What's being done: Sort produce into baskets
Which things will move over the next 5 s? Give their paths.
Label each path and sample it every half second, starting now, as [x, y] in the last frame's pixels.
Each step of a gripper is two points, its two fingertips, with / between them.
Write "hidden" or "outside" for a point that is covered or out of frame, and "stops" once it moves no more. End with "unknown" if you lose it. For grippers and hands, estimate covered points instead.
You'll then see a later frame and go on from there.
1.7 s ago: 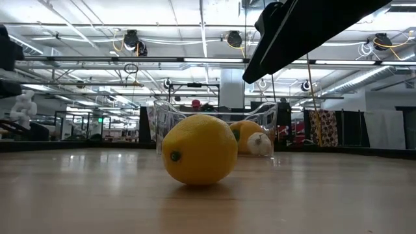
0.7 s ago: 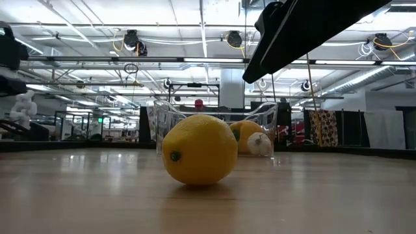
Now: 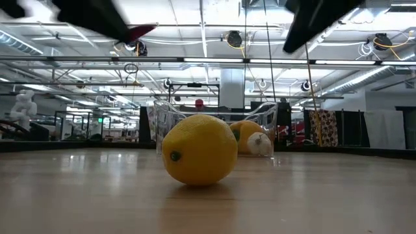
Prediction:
yellow lemon: [200, 150] [200, 150] [200, 150] [200, 150] [200, 150] [200, 150] [195, 149] [198, 120] [216, 50] [237, 13] [238, 30]
red chili pepper: [137, 33] [192, 58] [246, 84] [247, 132] [248, 151] [248, 151] hidden hidden [248, 151] stops
robot's left gripper: [133, 40]/[128, 43] [225, 23]/[226, 24] [240, 88]/[242, 89] [232, 79]/[236, 81] [189, 46]/[189, 40] [160, 59]/[159, 54] [156, 56]/[153, 51] [156, 57]/[154, 53] [158, 56]/[155, 56] [161, 38]/[160, 36] [161, 37]/[160, 35]
robot's right gripper: [313, 32]/[286, 52] [313, 18]/[302, 26] [316, 19]/[306, 25] [312, 18]/[304, 24] [265, 7]/[257, 17] [193, 67]/[180, 82] [223, 125]/[178, 117] [207, 171]/[180, 153] [217, 97]/[194, 97] [248, 1]/[237, 12] [234, 46]/[238, 46]

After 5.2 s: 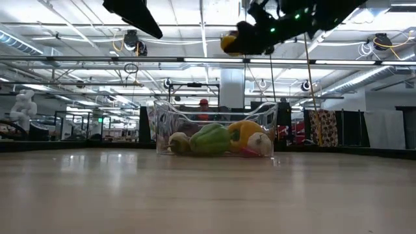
yellow lemon: [233, 44] [220, 79] [220, 99] hidden hidden hidden hidden hidden hidden hidden hidden
robot's left gripper: [161, 37]/[160, 35] [162, 38]/[160, 37] [162, 38]/[160, 37] [162, 38]/[161, 37] [185, 16]/[187, 12] [185, 37]/[185, 37] [154, 35]/[154, 35] [126, 47]/[125, 47] [115, 62]/[115, 62] [108, 68]/[108, 68] [110, 64]/[110, 64]
robot's right gripper: [226, 51]/[234, 53] [212, 92]/[221, 92] [219, 110]/[228, 109] [223, 98]/[233, 98] [261, 61]/[262, 72] [296, 50]/[290, 57] [317, 47]/[317, 47] [332, 55]/[332, 55] [340, 51]/[340, 51] [339, 57]/[339, 57] [341, 66]/[341, 66]

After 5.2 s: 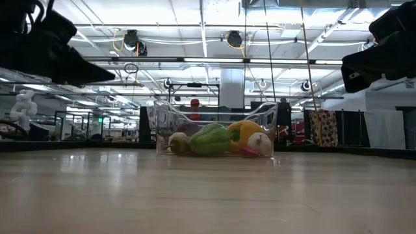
robot's left gripper: [113, 75]/[113, 75] [116, 52]/[116, 51] [117, 43]/[117, 43] [107, 32]/[107, 32] [101, 48]/[101, 48] [102, 50]/[102, 50] [102, 56]/[101, 56] stops
robot's right gripper: [344, 61]/[343, 61] [351, 48]/[351, 48] [351, 48]/[351, 48] [351, 48]/[351, 48] [351, 49]/[351, 49] [348, 50]/[348, 50] [338, 53]/[338, 53] [331, 54]/[331, 54] [328, 57]/[328, 57] stops

